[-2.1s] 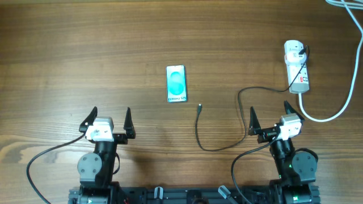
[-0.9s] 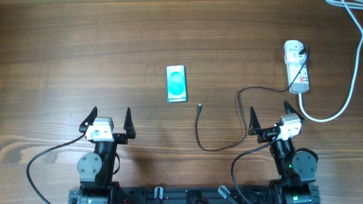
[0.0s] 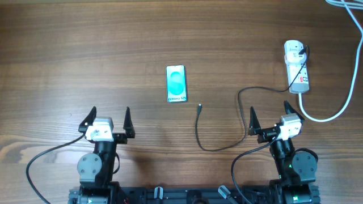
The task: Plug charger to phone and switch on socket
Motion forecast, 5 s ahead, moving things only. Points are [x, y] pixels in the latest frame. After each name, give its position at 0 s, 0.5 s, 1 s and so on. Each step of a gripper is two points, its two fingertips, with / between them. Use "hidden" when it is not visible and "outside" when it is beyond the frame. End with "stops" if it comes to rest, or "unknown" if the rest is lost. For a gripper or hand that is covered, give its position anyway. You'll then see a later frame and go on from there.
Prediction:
robot's left gripper: [96, 108]/[127, 109] [123, 104]/[153, 127] [117, 77]/[147, 93] [143, 65]/[177, 63] [156, 67]/[186, 64] [162, 72]/[189, 70] [163, 78]/[188, 77] [164, 82]/[189, 81] [164, 85]/[189, 83] [165, 85]/[189, 83] [168, 85]/[186, 83]

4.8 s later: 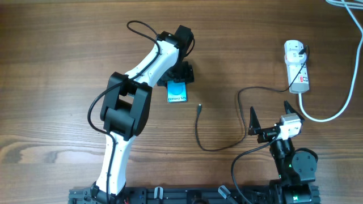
blue-screen smartphone: [176, 84] [176, 86] [185, 78] [193, 55] [179, 39] [177, 38] stops
robot's left gripper: [167, 85]/[187, 83] [168, 87]/[186, 85] [177, 78]/[196, 73] [188, 58]/[195, 40] [180, 48]/[181, 26] [176, 48]/[177, 23] stops
robot's right gripper: [252, 108]/[284, 102] [252, 108]/[284, 102] [252, 108]/[284, 102] [252, 108]/[284, 102] [252, 108]/[284, 102] [252, 108]/[284, 102] [252, 108]/[284, 102] [252, 108]/[284, 102] [252, 108]/[284, 102] [252, 108]/[284, 102] [250, 112]/[270, 99]

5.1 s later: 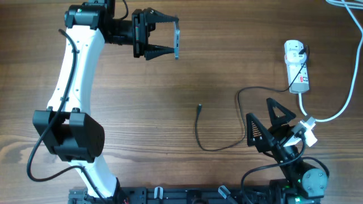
blue-screen smartphone: [176, 38] [177, 38] [176, 38] [179, 39] [186, 45] [192, 49] [193, 49] stops
robot's left gripper: [176, 47]/[177, 22] [176, 47]/[177, 23] [175, 48]/[177, 24] [175, 48]/[177, 24] [189, 58]/[195, 36] [193, 59]/[199, 37] [193, 59]/[199, 37] [193, 59]/[200, 37] [193, 59]/[200, 37] [193, 59]/[200, 37] [192, 64]/[201, 30]
robot's right gripper: [249, 114]/[268, 99] [230, 101]/[245, 84] [235, 98]/[257, 98] [213, 103]/[236, 96] [174, 70]/[207, 64] [178, 57]/[209, 59] [189, 51]/[208, 54] [193, 51]/[204, 53] [195, 52]/[202, 53] [199, 53]/[200, 53] [200, 51]/[201, 51]

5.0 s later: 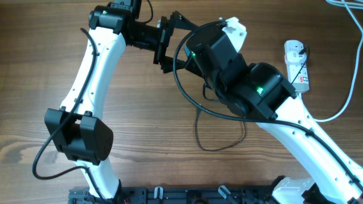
blue-screen smartphone: [195, 48] [199, 45] [200, 44] [197, 43] [197, 42] [184, 43] [164, 47] [151, 50] [146, 52] stops
robot's left gripper: [192, 64]/[201, 30] [195, 56]/[199, 39] [196, 52]/[198, 43] [196, 50]/[198, 44] [197, 47]/[197, 47] [185, 45]/[185, 45] [167, 49]/[167, 49] [147, 53]/[147, 53] stops
robot's right gripper: [200, 51]/[201, 51] [204, 51]/[204, 53] [204, 51]/[204, 52] [200, 49]/[200, 50] [200, 42]/[200, 57] [221, 49]/[247, 73] [216, 85]/[249, 92] [202, 109]/[221, 111] [194, 112]/[205, 114] [197, 114]/[205, 116] [197, 115]/[202, 116]

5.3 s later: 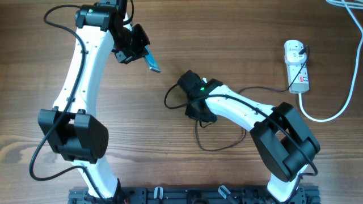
blue-screen smartphone: [145, 53] [145, 55] [152, 52] [170, 46] [186, 46] [187, 47] [190, 49] stops
black charger cable: [241, 109] [241, 109] [239, 108] [237, 105] [237, 101] [237, 98] stops
robot's left gripper: [146, 54]/[146, 54] [146, 57]/[146, 56] [147, 59]/[147, 59] [169, 45]/[169, 45] [185, 49]/[185, 49] [185, 51]/[186, 51] [189, 53]/[190, 53] stops
robot's right gripper: [198, 115]/[201, 116] [197, 114]/[200, 115] [199, 114]/[199, 114] [181, 111]/[181, 111] [185, 99]/[186, 99] [187, 94]/[188, 94] stops

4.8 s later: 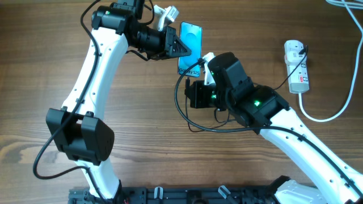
blue-screen smartphone: [190, 49] [190, 50] [190, 50] [189, 49] [188, 47] [186, 48] [181, 54] [184, 67] [190, 74] [190, 77] [189, 79]
black charger cable: [238, 97] [238, 97] [238, 97] [238, 97] [237, 96] [237, 96] [235, 98] [236, 101] [238, 104] stops
robot's left gripper: [189, 53]/[189, 52] [189, 53]/[189, 53] [189, 53]/[189, 53] [189, 52]/[189, 52] [187, 52]/[188, 52] [187, 54]/[187, 54] [178, 59]/[178, 59] [184, 69]/[185, 69] [190, 76]/[191, 75] [191, 81]/[191, 81] [188, 82]/[191, 82]
robot's right gripper: [187, 91]/[187, 91] [187, 91]/[187, 91] [187, 91]/[188, 91] [187, 88]/[187, 88] [187, 86]/[188, 86] [189, 76]/[192, 76] [179, 99]/[204, 99] [184, 109]/[209, 109] [183, 108]/[208, 107] [181, 109]/[206, 109] [181, 110]/[206, 109]

